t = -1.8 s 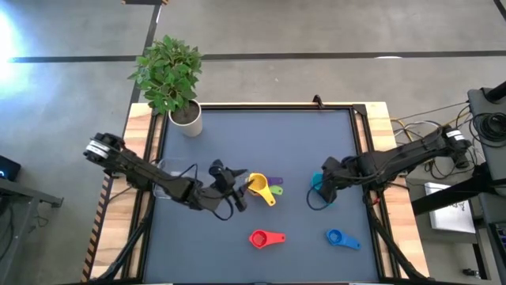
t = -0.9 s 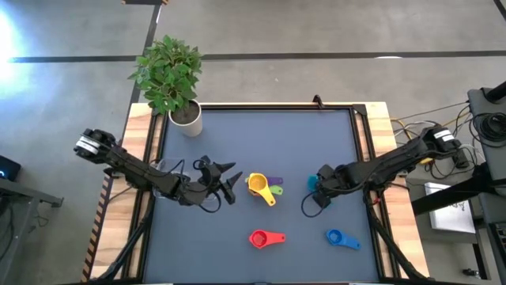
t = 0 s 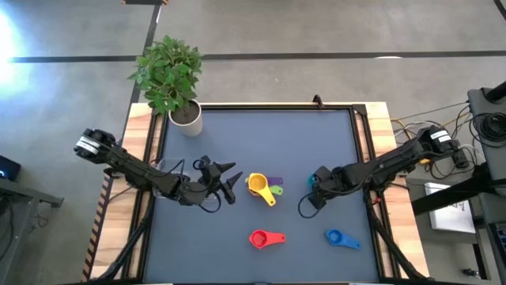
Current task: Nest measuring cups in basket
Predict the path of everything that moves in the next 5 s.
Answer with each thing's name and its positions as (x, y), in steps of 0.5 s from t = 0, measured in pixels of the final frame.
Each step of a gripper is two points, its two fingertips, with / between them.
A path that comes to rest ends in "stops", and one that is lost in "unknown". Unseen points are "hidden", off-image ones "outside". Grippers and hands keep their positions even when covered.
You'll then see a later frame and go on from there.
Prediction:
robot's right gripper: (315, 197)/(327, 187) (314, 196)/(326, 186) (319, 188)/(332, 177) (317, 177)/(328, 163) (320, 174)/(331, 160) (321, 175)/(333, 161) (320, 177)/(333, 166) (314, 190)/(328, 181) (314, 199)/(329, 190) (315, 196)/(328, 189) (320, 193)/(322, 191)

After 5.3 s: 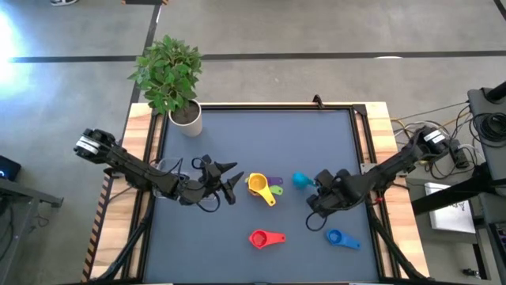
teal measuring cup: (305, 181) (284, 173) (269, 177) (264, 182) (264, 183) (263, 183) (262, 183) (261, 180) (258, 177) stops
robot's right gripper: (319, 189)/(319, 188) (300, 175)/(300, 175) (282, 179)/(282, 179) (279, 184)/(280, 181) (276, 194)/(280, 183) (268, 199)/(273, 181) (263, 193)/(269, 174) (266, 193)/(271, 174) (266, 189)/(272, 170) (264, 187)/(270, 168) (265, 191)/(268, 171)

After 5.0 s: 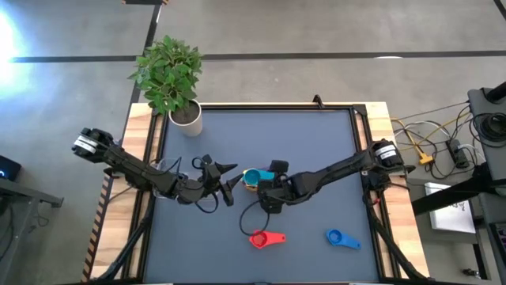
robot's left gripper: (238, 165)/(243, 173) (238, 165)/(243, 174) (242, 161)/(247, 167) (246, 156)/(249, 158) (248, 156)/(249, 158) (248, 159)/(249, 160) (250, 155)/(252, 156) (255, 157)/(256, 158) (246, 158)/(248, 159) (245, 164)/(247, 165) (253, 163)/(255, 164)
robot's right gripper: (265, 191)/(268, 171) (268, 182)/(270, 163) (270, 182)/(271, 163) (279, 177)/(283, 157) (283, 186)/(282, 179) (279, 180)/(279, 180) (271, 174)/(271, 174) (272, 172)/(272, 172) (274, 172)/(273, 172) (272, 169)/(272, 169) (269, 168)/(269, 168)

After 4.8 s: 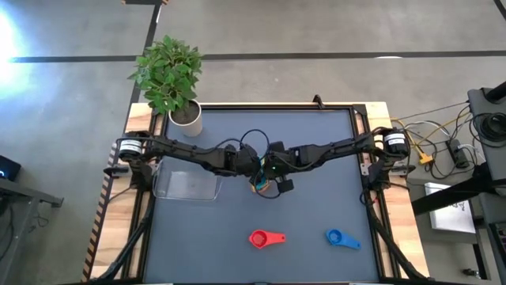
teal measuring cup: (262, 175) (264, 176) (266, 177) (266, 178) (265, 178) (263, 178) (264, 180) (258, 192) (261, 199) (263, 197) (265, 196)
yellow measuring cup: (262, 177) (264, 178) (266, 179) (266, 180) (265, 180) (263, 180) (264, 182) (259, 194) (261, 201) stops
robot's left gripper: (251, 163)/(252, 164) (259, 166)/(261, 167) (256, 162)/(257, 164) (248, 181)/(249, 183) (248, 185)/(248, 187) (248, 188)/(249, 190) (247, 193)/(248, 195) (246, 196)/(247, 199) stops
robot's right gripper: (270, 167)/(270, 167) (270, 169)/(270, 169) (281, 168)/(281, 168) (278, 170)/(273, 164) (273, 172)/(262, 163) (270, 174)/(258, 167) (270, 178)/(260, 172) (269, 190)/(264, 184) (273, 197)/(267, 189) (282, 196)/(276, 183) (288, 207)/(285, 193)

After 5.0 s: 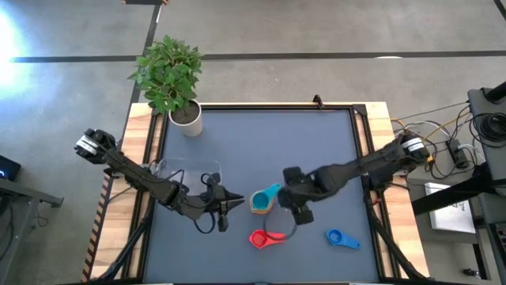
robot's right gripper: (288, 207)/(285, 193) (280, 233)/(277, 218) (273, 237)/(271, 223) (272, 240)/(271, 226) (272, 240)/(271, 226) (273, 241)/(272, 228) (275, 245)/(273, 230) (274, 245)/(272, 231) (273, 244)/(272, 234) (274, 242)/(272, 234) (275, 239)/(274, 232)

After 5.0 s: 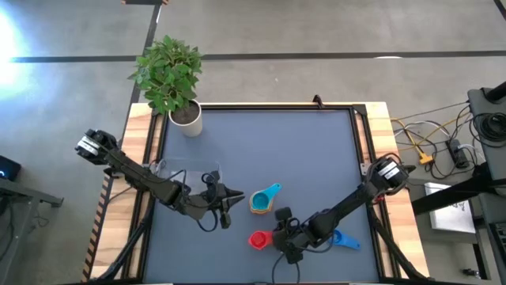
red measuring cup: (264, 238) (265, 232) (263, 214) (265, 200) stops
robot's right gripper: (275, 239)/(274, 232) (276, 232)/(274, 225) (275, 213)/(273, 206) (278, 198)/(275, 191) (279, 196)/(276, 189) (279, 195)/(275, 187) (291, 194)/(288, 180) (321, 220)/(322, 205) (343, 244)/(346, 230) (347, 247)/(351, 233) (347, 244)/(351, 231)

